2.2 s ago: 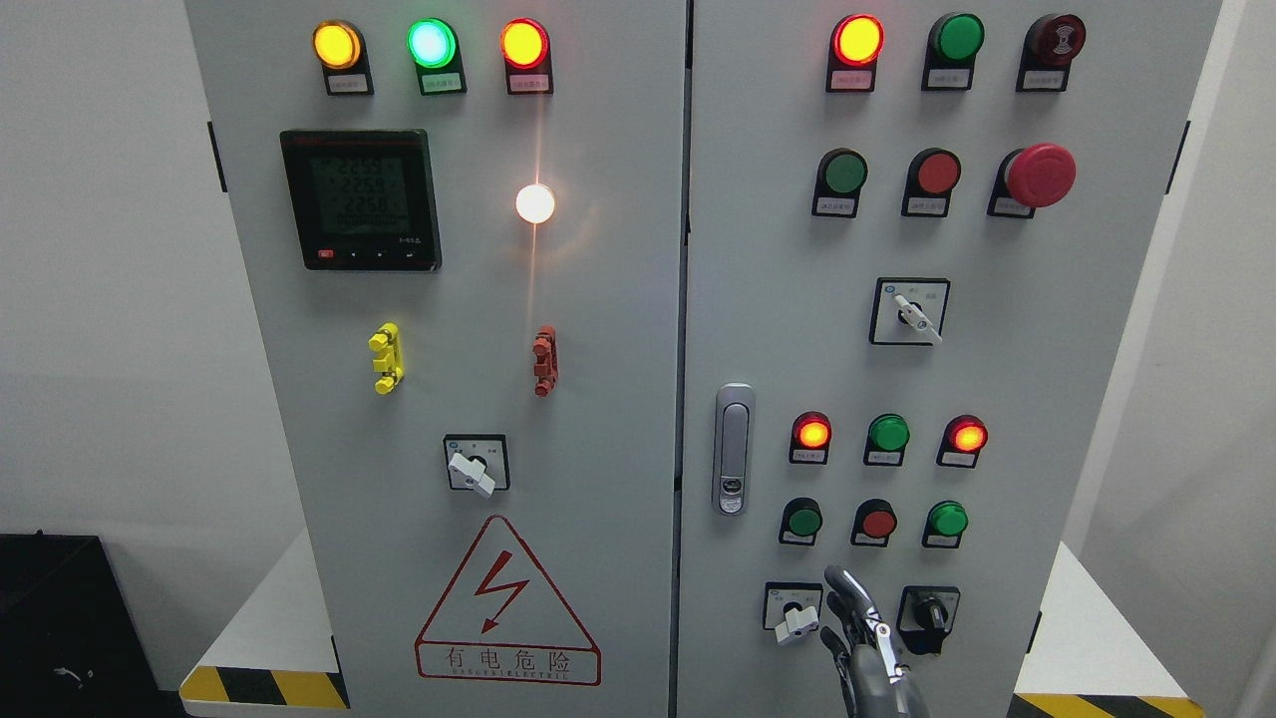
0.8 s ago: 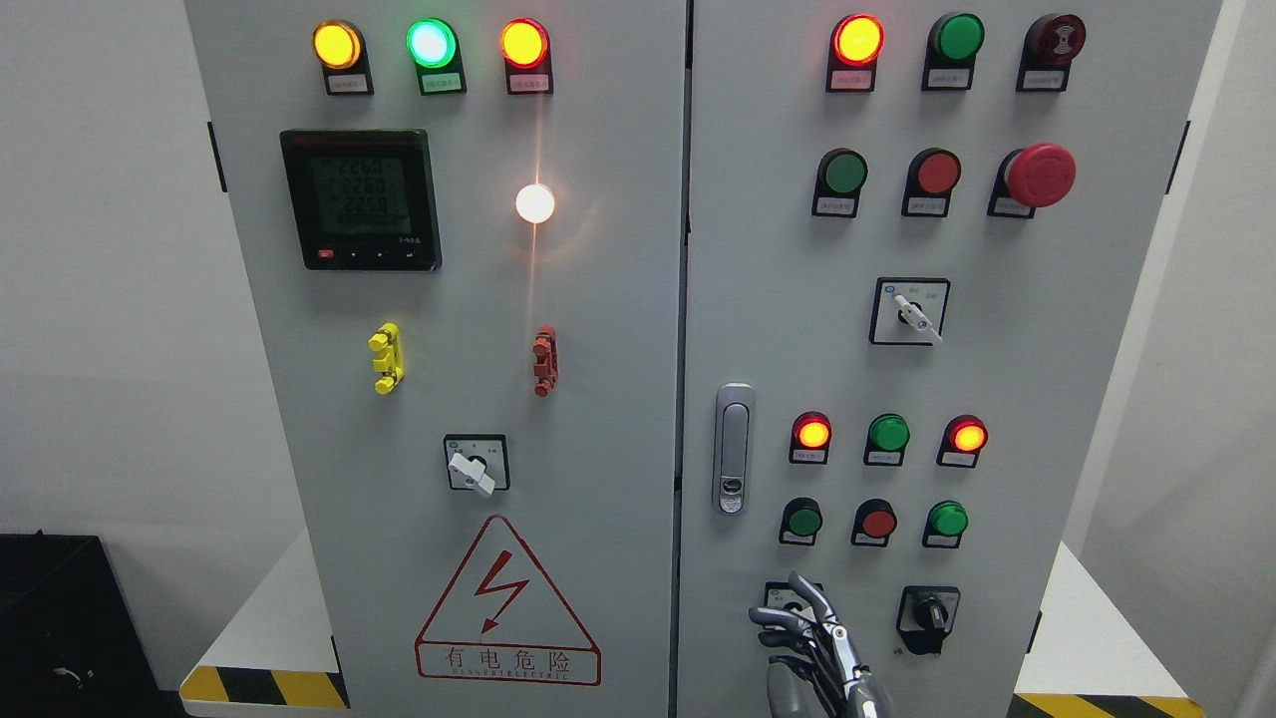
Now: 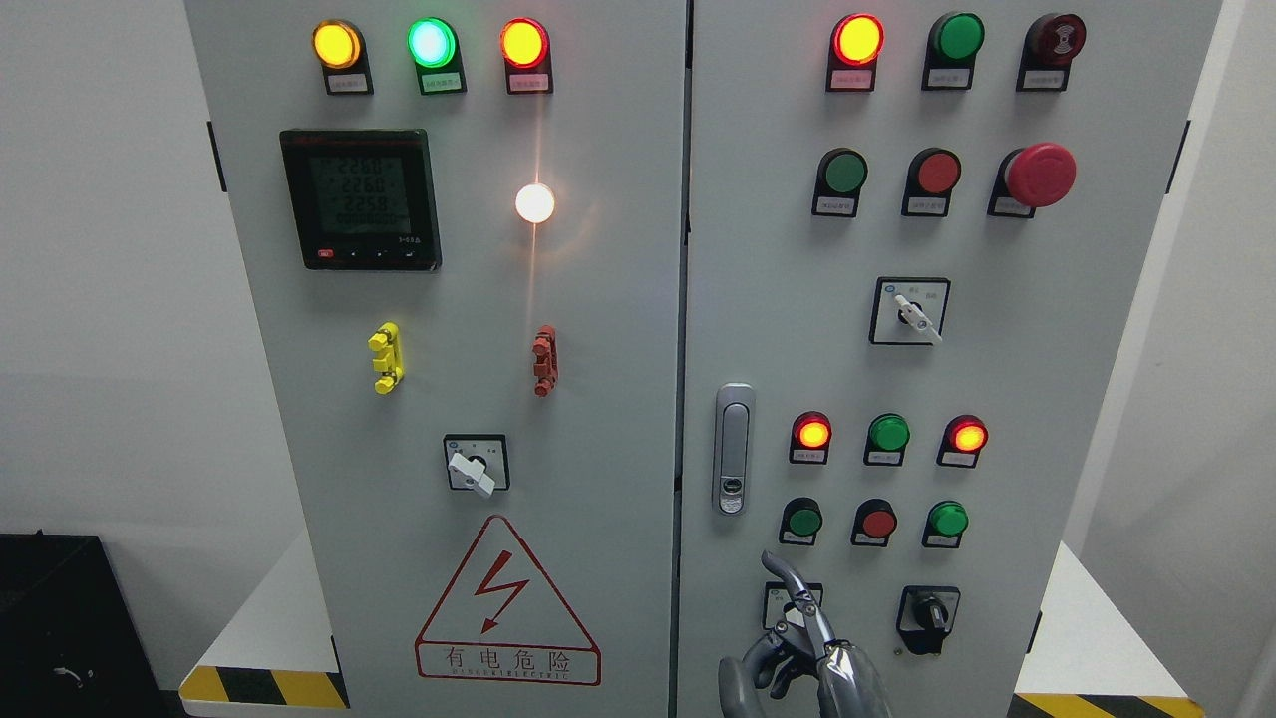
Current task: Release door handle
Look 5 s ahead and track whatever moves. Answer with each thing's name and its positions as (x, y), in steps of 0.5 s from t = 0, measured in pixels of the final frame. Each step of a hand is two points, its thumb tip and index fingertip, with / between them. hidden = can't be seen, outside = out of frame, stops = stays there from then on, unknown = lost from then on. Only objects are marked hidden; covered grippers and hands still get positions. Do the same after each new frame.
five-fingered robot hand: (728, 662)/(766, 556) (711, 655)/(753, 546) (698, 644)/(742, 533) (700, 628)/(748, 515) (697, 624)/(739, 509) (695, 615)/(734, 501) (693, 603)/(731, 491) stops

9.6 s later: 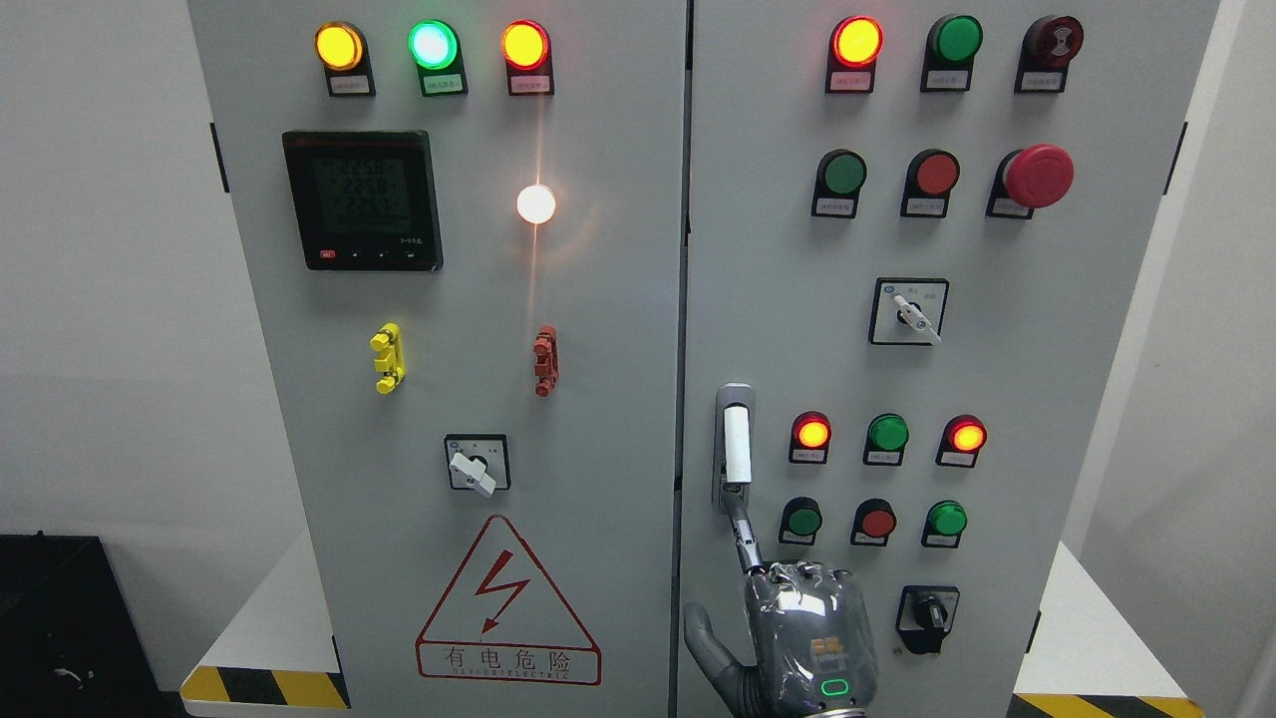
five-fingered robot hand: (690, 608)/(732, 497) (692, 614)/(730, 499) (692, 614)/(730, 499) (692, 613)/(730, 499) (692, 613)/(730, 499) (692, 610)/(730, 498) (694, 605)/(732, 498) (695, 599)/(733, 497) (697, 596)/(735, 495) (698, 592)/(736, 493) (708, 599)/(741, 539)

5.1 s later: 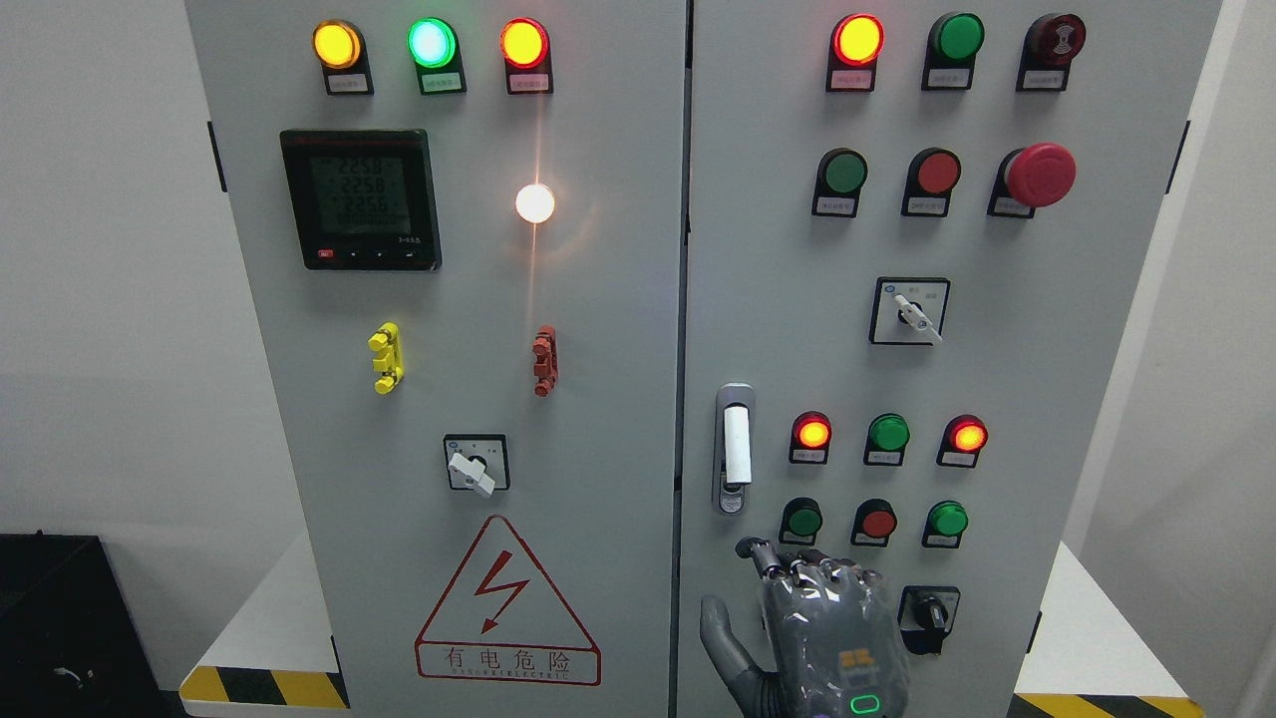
five-fingered robot hand: (710, 600)/(742, 548) (704, 628)/(746, 580) (694, 640)/(752, 634) (686, 608)/(754, 615) (681, 575)/(757, 594) (687, 537)/(765, 561) (694, 509)/(770, 534) (699, 494)/(770, 521) (703, 483)/(769, 512) (707, 475)/(768, 506) (710, 471)/(770, 503)

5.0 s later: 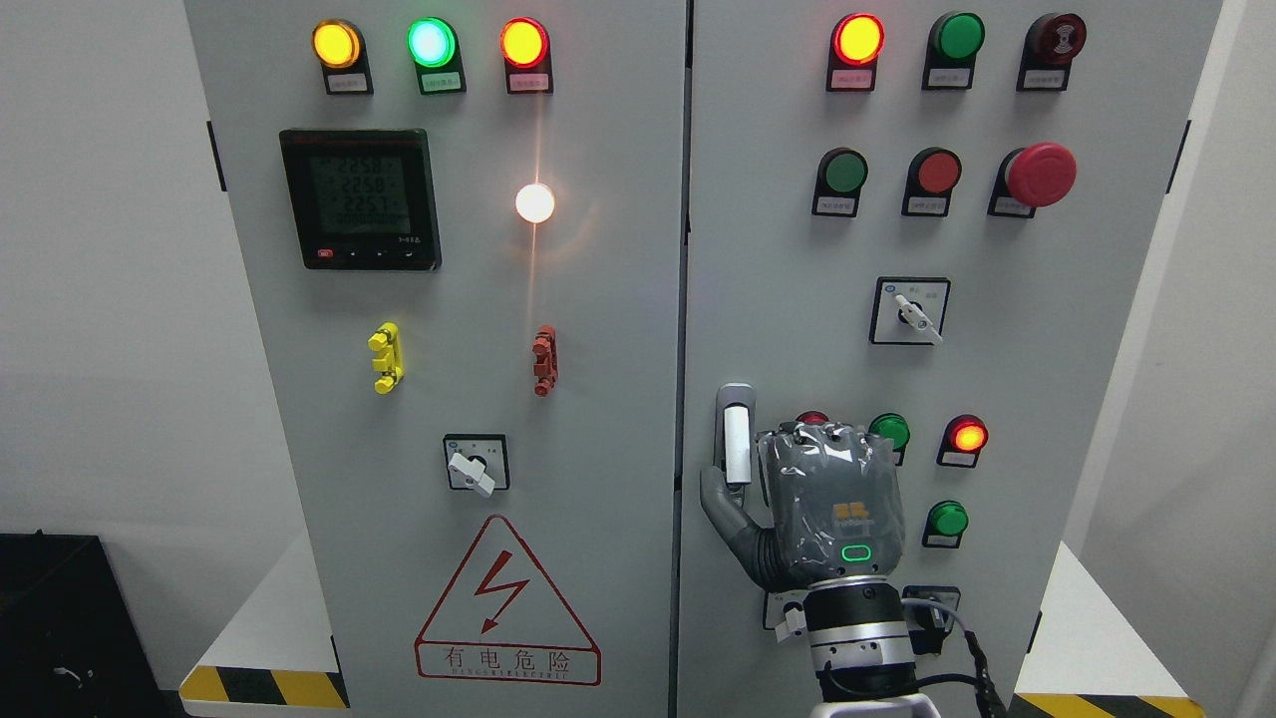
robot's right hand: (762, 484) (765, 482) (768, 482) (770, 484) (774, 485) (776, 485) (776, 486) (779, 484) (782, 483) stops

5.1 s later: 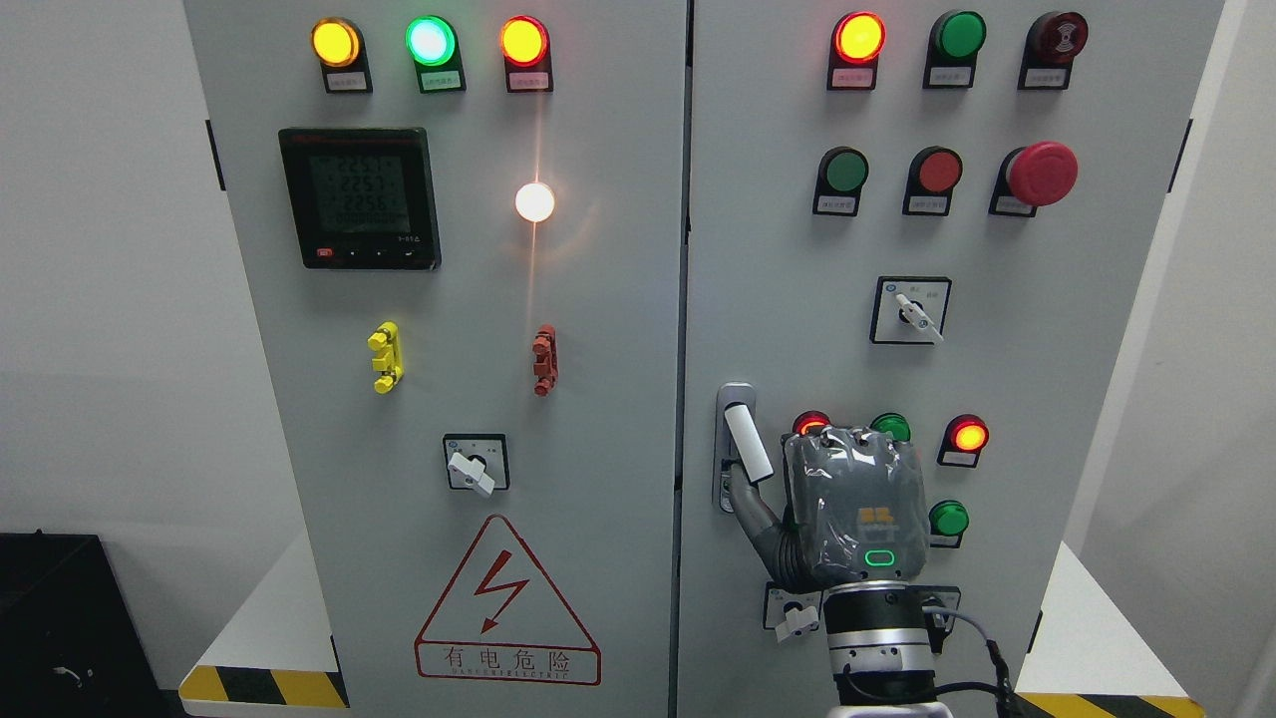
five-fingered robot hand: (736, 469)/(794, 503) (740, 469)/(798, 501) (744, 469)/(801, 501) (745, 468)/(805, 500) (749, 466)/(808, 498) (754, 464)/(811, 496) (759, 462)/(815, 494) (764, 459)/(819, 493) stops

